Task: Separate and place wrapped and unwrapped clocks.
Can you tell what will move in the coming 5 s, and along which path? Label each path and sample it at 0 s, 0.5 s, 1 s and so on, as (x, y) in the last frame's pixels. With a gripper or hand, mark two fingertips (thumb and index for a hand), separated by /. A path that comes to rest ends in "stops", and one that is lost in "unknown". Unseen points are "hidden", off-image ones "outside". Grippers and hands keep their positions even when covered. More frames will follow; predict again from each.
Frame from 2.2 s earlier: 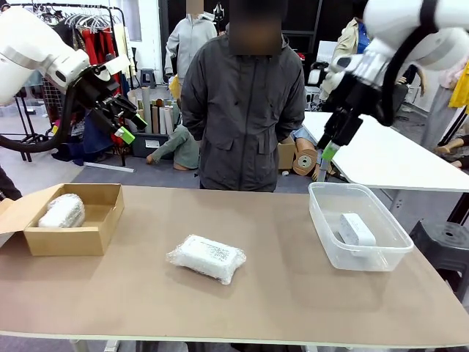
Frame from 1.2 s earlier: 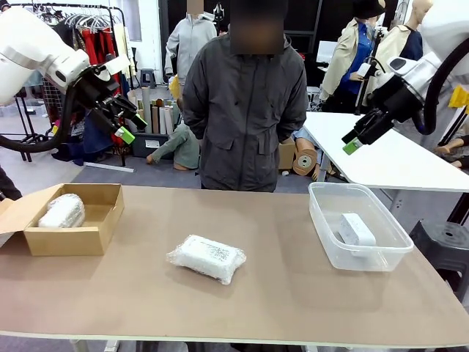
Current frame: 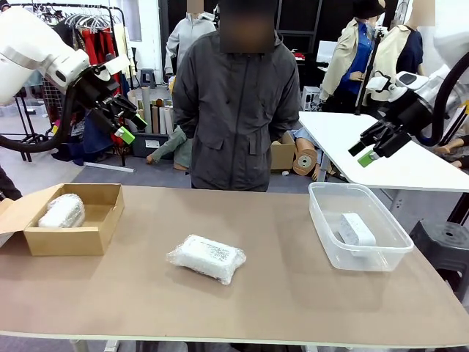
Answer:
hand on the left: outside outside (180, 178)/(176, 184) (180, 153)/(180, 159) (199, 153)/(198, 166) (208, 181)/(201, 201) (208, 186)/(201, 208) (207, 183)/(199, 203) (210, 182)/(202, 200) stops
robot's left gripper: (132, 141)/(145, 127) (132, 141)/(145, 127) (132, 141)/(145, 127) (132, 141)/(145, 127) (132, 141)/(145, 127) (132, 141)/(145, 127) (132, 141)/(145, 127) (132, 141)/(145, 127) (136, 151)/(150, 137) (148, 188)/(165, 170) (150, 204)/(168, 186)
robot's right gripper: (352, 154)/(360, 163) (352, 154)/(360, 164) (348, 153)/(356, 162) (340, 153)/(351, 165) stops

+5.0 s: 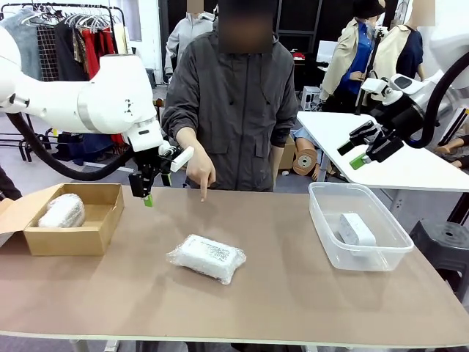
bubble-wrapped white clock: (207, 258) (207, 258) (207, 258) (207, 258) (207, 258) (207, 258) (207, 258) (207, 257) (207, 254) (207, 252) (207, 231)
robot's left gripper: (150, 204)/(168, 186) (150, 204)/(168, 185) (176, 226)/(193, 207) (189, 240)/(204, 220) (193, 250)/(209, 230) (195, 256)/(211, 237) (199, 262)/(214, 242) (199, 265)/(214, 245) (198, 268)/(212, 249) (198, 264)/(210, 247) (199, 242)/(209, 224)

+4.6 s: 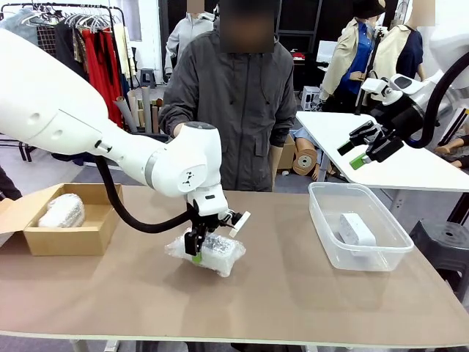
bubble-wrapped white clock: (207, 252) (207, 226) (218, 184) (225, 158) (227, 154) (228, 151) (229, 150) (226, 147) (200, 130) (156, 112) (114, 119)
robot's left gripper: (197, 260)/(210, 244) (199, 237)/(209, 219) (216, 195)/(221, 175) (223, 162)/(227, 141) (224, 162)/(227, 142) (224, 162)/(227, 142) (224, 162)/(227, 142) (224, 163)/(227, 142) (208, 140)/(203, 120) (161, 122)/(146, 105) (123, 128)/(99, 117)

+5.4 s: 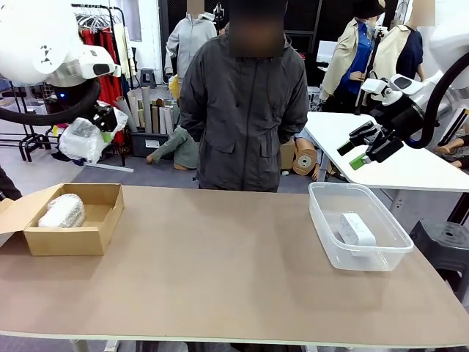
bubble-wrapped white clock: (93, 134) (87, 139) (87, 140) (86, 150) (86, 162) (85, 172) (82, 177) (79, 183) (81, 191) (84, 197) (86, 201)
robot's left gripper: (104, 140)/(78, 133) (99, 145)/(73, 140) (99, 146)/(72, 141) (96, 155)/(68, 151) (101, 158)/(74, 158) (99, 172)/(73, 171) (94, 180)/(68, 178) (94, 184)/(68, 181) (96, 190)/(71, 187) (99, 198)/(74, 195) (100, 199)/(74, 196)

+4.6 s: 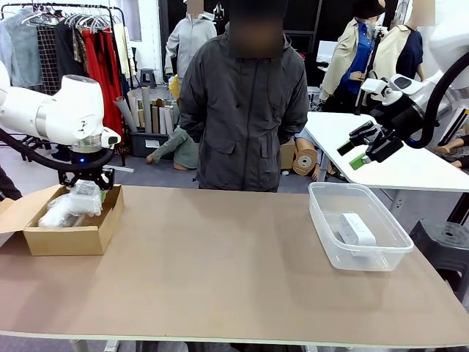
bubble-wrapped white clock: (85, 198) (86, 202) (86, 206) (88, 213) (89, 215) stops
robot's left gripper: (99, 199)/(74, 196) (100, 199)/(74, 196) (102, 206)/(76, 203) (105, 214)/(79, 211) (104, 216)/(79, 212) (107, 214)/(76, 209) (107, 212)/(76, 207) (107, 213)/(77, 208) (107, 213)/(77, 208) (107, 212)/(76, 207) (106, 206)/(76, 198)

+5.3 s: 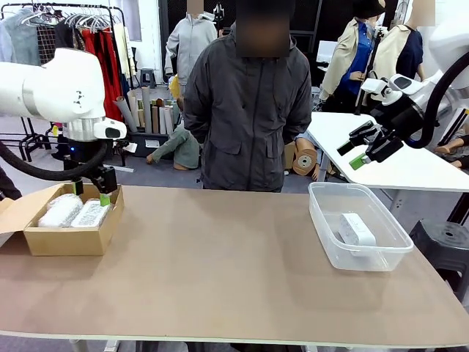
robot's left gripper: (102, 204)/(80, 192) (101, 196)/(100, 179) (97, 187)/(112, 168) (103, 167)/(120, 152) (116, 146)/(127, 132) (120, 143)/(130, 130) stops

